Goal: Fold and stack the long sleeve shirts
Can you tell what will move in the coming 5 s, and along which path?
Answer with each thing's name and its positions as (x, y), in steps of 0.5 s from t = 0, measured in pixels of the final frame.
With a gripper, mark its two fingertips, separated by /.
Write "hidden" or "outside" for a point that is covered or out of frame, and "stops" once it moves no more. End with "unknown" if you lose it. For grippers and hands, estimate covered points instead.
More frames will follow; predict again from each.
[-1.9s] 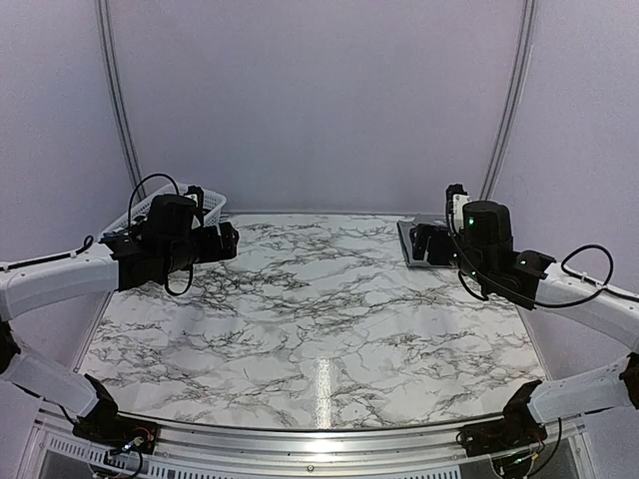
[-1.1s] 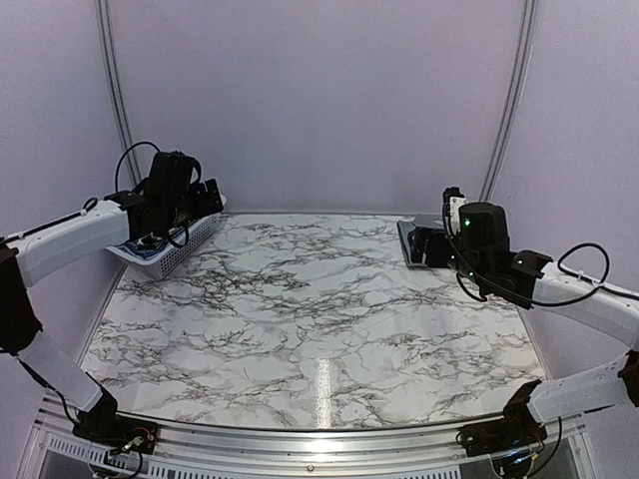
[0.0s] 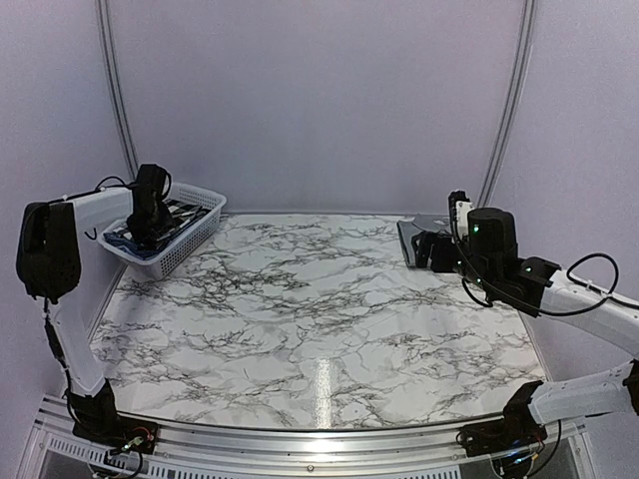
black and white plaid shirt: (164, 226) (164, 226) (168, 219) (251, 220) (348, 243) (330, 333) stops
robot's left gripper: (143, 236)/(164, 225) (149, 236)/(152, 234) (165, 201)/(165, 201) (241, 135)/(241, 135) (279, 67)/(279, 67) (294, 187)/(309, 183) (272, 219)/(292, 213) (267, 308)/(283, 306) (283, 305)/(294, 303) (275, 315)/(287, 313) (284, 311)/(284, 311)
robot's right gripper: (413, 239)/(451, 242) (411, 244)/(448, 246) (408, 244)/(446, 246) (406, 240)/(444, 242) (408, 228)/(446, 230) (402, 230)/(440, 231) (376, 269)/(409, 265) (341, 317)/(366, 311) (335, 318)/(353, 316) (334, 315)/(346, 315) (342, 312)/(343, 312)

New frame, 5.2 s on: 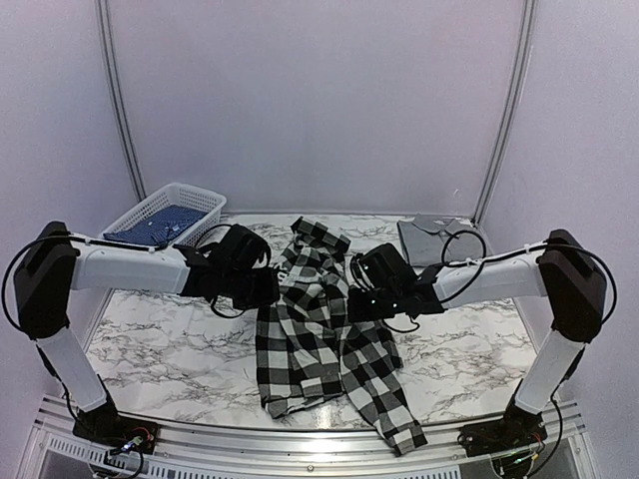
black and white plaid shirt: (329, 336) (330, 319) (331, 302) (332, 299) (332, 299) (332, 299) (332, 299) (333, 301) (330, 306) (325, 312) (323, 316)
robot's left gripper: (277, 295)/(277, 295) (198, 247)/(198, 247) (196, 236)/(198, 236) (229, 245)/(252, 241) (292, 298)/(314, 301) (309, 344)/(333, 351) (318, 345)/(323, 346) (315, 337)/(315, 337) (260, 330)/(260, 330) (221, 355)/(225, 356) (210, 326)/(228, 326)
robot's right gripper: (349, 308)/(349, 308) (411, 255)/(411, 255) (441, 237)/(441, 237) (421, 240)/(439, 240) (390, 319)/(409, 315) (399, 330)/(419, 329) (404, 335)/(421, 335) (418, 334)/(418, 334) (475, 304)/(475, 304) (471, 286)/(485, 289) (394, 323)/(404, 322)

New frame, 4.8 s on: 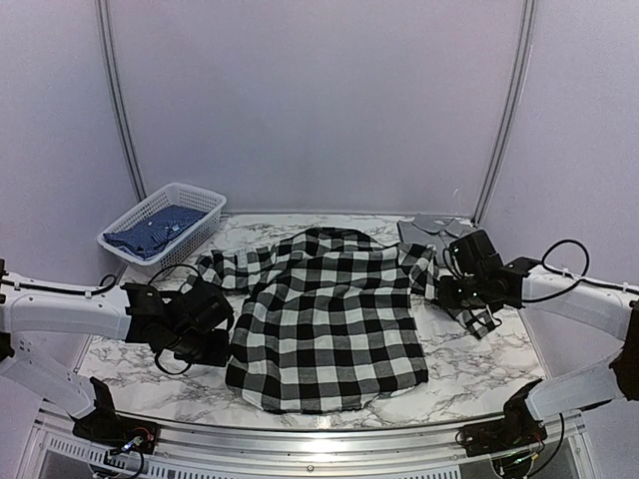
robot's left gripper: (213, 353)/(230, 354) (218, 291)/(236, 290) (252, 260)/(265, 258) (249, 261)/(261, 258) (249, 252)/(263, 248) (253, 224)/(269, 220) (248, 249)/(266, 245) (233, 287)/(252, 284) (216, 338)/(236, 338) (215, 364)/(227, 364) (228, 374)/(228, 374)
robot's right gripper: (438, 294)/(454, 295) (380, 343)/(387, 342) (397, 361)/(403, 361) (410, 362)/(419, 362) (396, 305)/(405, 306) (379, 236)/(386, 237) (370, 250)/(375, 251) (374, 239)/(379, 240) (370, 237)/(380, 238) (352, 241)/(362, 241) (334, 276)/(345, 274)

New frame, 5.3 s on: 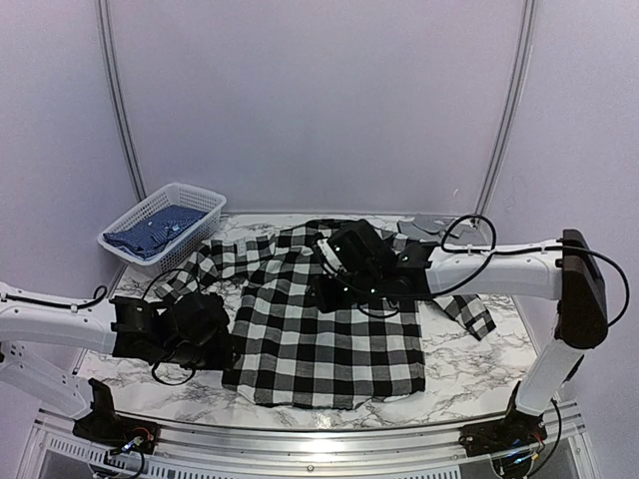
robot's left gripper: (222, 355)/(239, 354) (158, 302)/(174, 295) (156, 294)/(172, 287) (161, 292)/(175, 285) (167, 293)/(181, 287) (168, 302)/(183, 294) (176, 297)/(176, 297) (177, 295)/(178, 295) (180, 286)/(180, 286) (181, 268)/(181, 268) (196, 228)/(196, 228)
robot's right gripper: (307, 298)/(318, 294) (249, 339)/(261, 334) (236, 347)/(248, 342) (226, 359)/(237, 352) (232, 360)/(243, 354) (233, 360)/(245, 353) (225, 365)/(238, 358) (216, 387)/(227, 380) (218, 387)/(227, 382) (223, 384)/(225, 383) (231, 363)/(231, 363)

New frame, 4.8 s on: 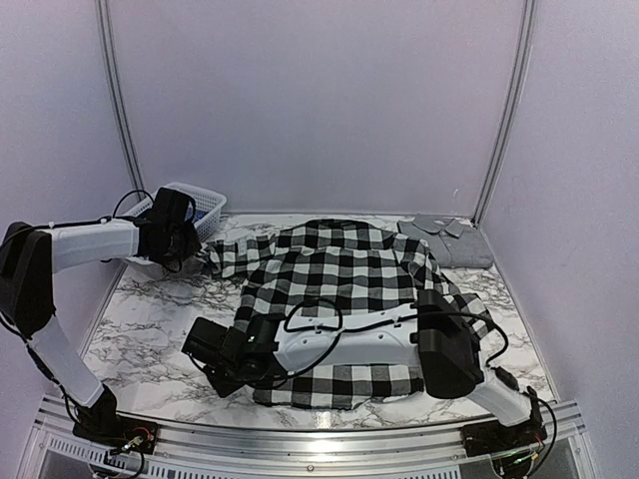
black and white plaid shirt: (329, 309) (337, 308) (349, 308) (352, 310) stops
robot's left gripper: (188, 246)/(188, 246) (237, 199)/(237, 199) (309, 165)/(310, 164) (344, 183)/(344, 183) (348, 199)/(348, 199) (354, 204)/(354, 204) (357, 209)/(358, 209) (356, 208)/(356, 208) (358, 213)/(358, 212) (363, 214)/(363, 214) (362, 209)/(362, 209)
robot's right gripper: (227, 373)/(227, 373) (268, 362)/(268, 362) (301, 368)/(301, 368) (305, 362)/(319, 359) (356, 268)/(386, 270) (363, 206)/(391, 205) (353, 215)/(376, 209) (354, 213)/(372, 209) (352, 218)/(372, 212) (355, 227)/(378, 217) (355, 219)/(363, 215)

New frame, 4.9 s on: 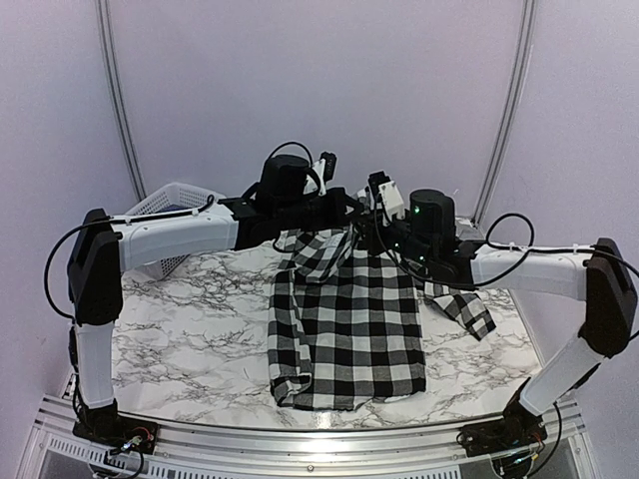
robot's left gripper: (362, 209)/(362, 209) (353, 210)/(366, 206) (300, 259)/(319, 257) (296, 355)/(313, 361) (303, 371)/(320, 379) (305, 373)/(318, 380) (305, 370)/(317, 376) (310, 370)/(314, 372) (309, 368)/(309, 368) (311, 361)/(311, 361) (320, 365)/(320, 365)
robot's right gripper: (354, 219)/(365, 215) (365, 214)/(365, 214) (366, 206)/(366, 206) (361, 202)/(361, 202) (360, 203)/(360, 203) (358, 201)/(358, 201) (356, 203)/(356, 203) (355, 201)/(355, 201) (354, 197)/(354, 197) (358, 183)/(358, 183) (384, 163)/(384, 163)

